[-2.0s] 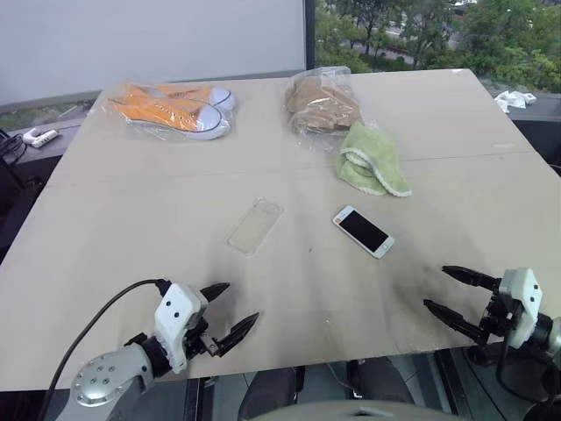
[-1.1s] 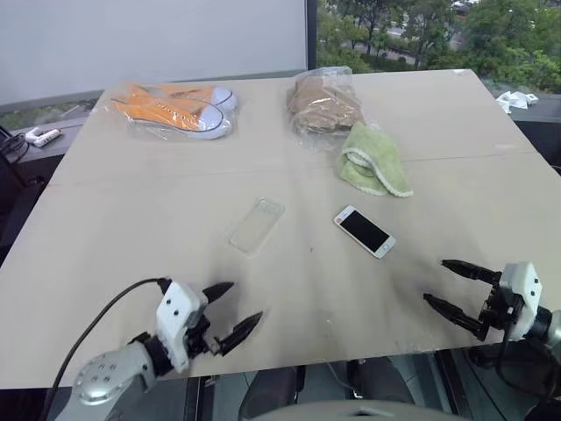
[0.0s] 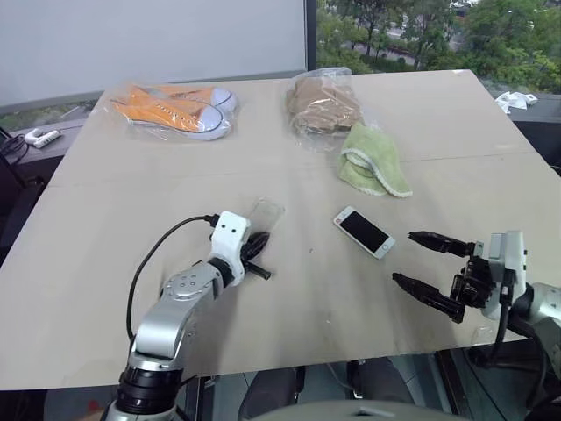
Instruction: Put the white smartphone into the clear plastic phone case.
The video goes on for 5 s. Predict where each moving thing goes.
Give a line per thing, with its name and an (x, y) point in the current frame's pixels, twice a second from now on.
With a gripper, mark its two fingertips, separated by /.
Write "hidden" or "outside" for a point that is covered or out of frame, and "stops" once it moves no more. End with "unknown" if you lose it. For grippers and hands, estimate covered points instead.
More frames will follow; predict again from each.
clear plastic phone case: (257, 226) (286, 245) (301, 271) (300, 274) stops
white smartphone: (364, 232) (364, 232) (364, 232) (362, 232) (360, 231) (350, 233) (340, 234) (330, 247) (321, 263) (318, 266) (314, 271)
left gripper: (263, 232)/(270, 233) (288, 257)/(293, 261) (305, 283)/(307, 292) (289, 256)/(298, 301) (249, 247)/(267, 289) (246, 249)/(264, 290) (244, 250)/(261, 291) (243, 253)/(259, 293) (270, 254)/(274, 273) (285, 270)/(285, 274) (290, 276)/(290, 279)
right gripper: (408, 234)/(392, 275) (411, 242)/(394, 283) (420, 265)/(406, 310) (419, 241)/(397, 272) (391, 231)/(371, 259) (377, 226)/(364, 257) (364, 222)/(358, 255) (352, 227)/(353, 263) (339, 238)/(344, 274) (334, 242)/(341, 277) (331, 247)/(338, 282)

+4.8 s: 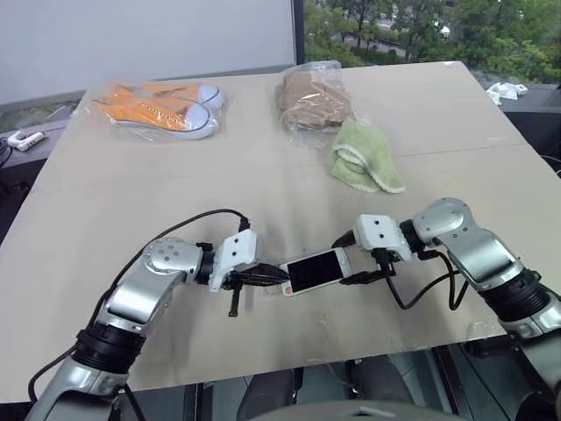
left gripper: (289, 275)/(289, 279) (291, 276)/(291, 279) (294, 276)/(294, 280) (294, 277)/(294, 280) (295, 277)/(295, 281) (296, 276)/(296, 279) (298, 274)/(298, 277) (286, 277)/(286, 281) (266, 283)/(266, 287) (246, 288)/(246, 291) (261, 280)/(261, 284)
right gripper: (331, 246)/(339, 282) (330, 248)/(336, 282) (329, 249)/(332, 282) (326, 248)/(331, 281) (324, 246)/(330, 280) (325, 244)/(330, 279) (326, 242)/(331, 279) (339, 241)/(343, 269) (343, 248)/(345, 262) (347, 253)/(347, 257) (345, 252)/(345, 256)

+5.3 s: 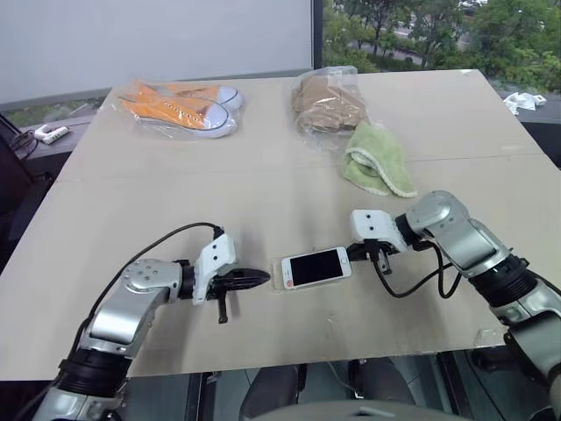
clear plastic phone case: (307, 271) (319, 266) (333, 256) (342, 250) (345, 249) (341, 248) (336, 248) stops
white smartphone: (316, 268) (319, 264) (333, 253) (342, 249) (345, 247) (341, 246) (336, 246) stops
left gripper: (270, 275)/(270, 279) (283, 268)/(283, 271) (300, 256)/(300, 260) (309, 253)/(309, 257) (312, 253)/(312, 256) (303, 250)/(303, 254) (288, 241)/(288, 245) (317, 237)/(317, 240) (314, 238)/(314, 241) (315, 239)/(315, 243) (317, 241)/(317, 245)
right gripper: (345, 251)/(345, 255) (347, 249)/(347, 254) (361, 242)/(361, 246) (370, 237)/(370, 240) (372, 234)/(372, 238) (374, 231)/(374, 235) (381, 219)/(381, 222) (362, 217)/(362, 221) (356, 217)/(356, 220) (355, 225)/(355, 228) (354, 233)/(354, 237)

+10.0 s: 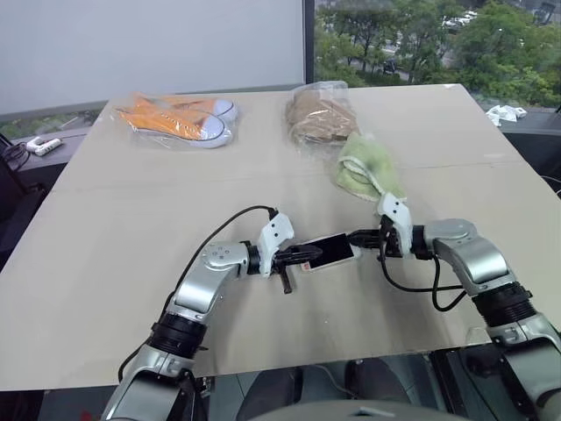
left gripper: (323, 250)/(323, 253) (323, 250)/(323, 253) (322, 246)/(322, 250) (321, 244)/(321, 248) (321, 242)/(321, 246) (321, 244)/(321, 248) (320, 246)/(320, 249) (319, 245)/(319, 249) (320, 244)/(320, 247) (314, 241)/(317, 250) (256, 233)/(276, 264)
right gripper: (346, 236)/(346, 239) (343, 242)/(343, 246) (340, 237)/(340, 241) (340, 231)/(340, 234) (341, 224)/(341, 227) (342, 228)/(342, 232) (344, 232)/(344, 236) (342, 233)/(342, 237) (341, 240)/(341, 243) (349, 240)/(347, 248) (397, 231)/(384, 258)

